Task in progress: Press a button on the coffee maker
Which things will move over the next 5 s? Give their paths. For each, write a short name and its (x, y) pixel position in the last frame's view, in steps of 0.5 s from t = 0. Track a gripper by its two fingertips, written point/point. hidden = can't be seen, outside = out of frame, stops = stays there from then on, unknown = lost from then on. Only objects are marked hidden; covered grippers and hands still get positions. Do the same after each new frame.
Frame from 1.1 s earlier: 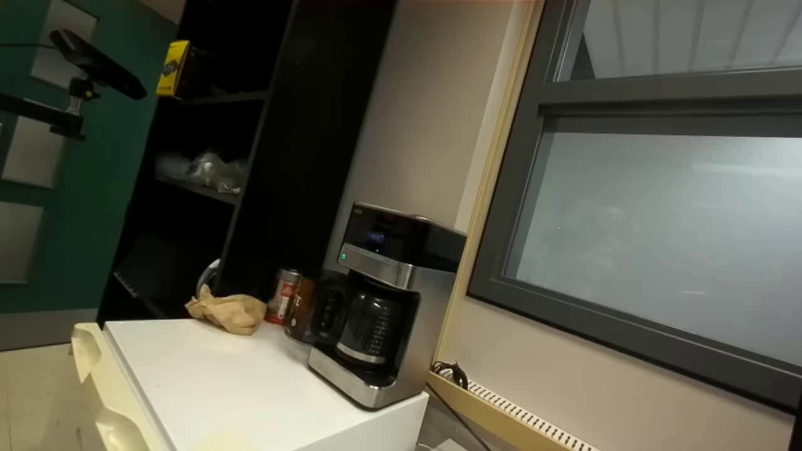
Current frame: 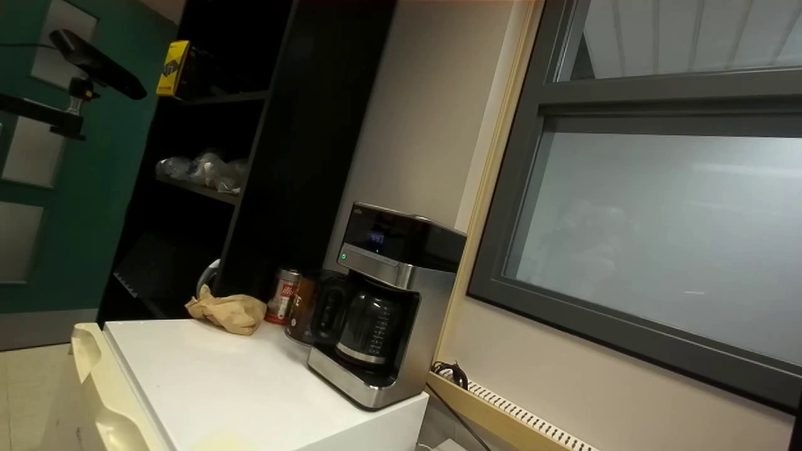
gripper: outside outside outside (134, 108)/(90, 109) (232, 149)/(229, 150) (310, 153)/(309, 153) (345, 175)/(344, 175) (361, 212)/(360, 213) (367, 245)/(366, 245) (370, 250)/(369, 250) (370, 254)/(370, 254)

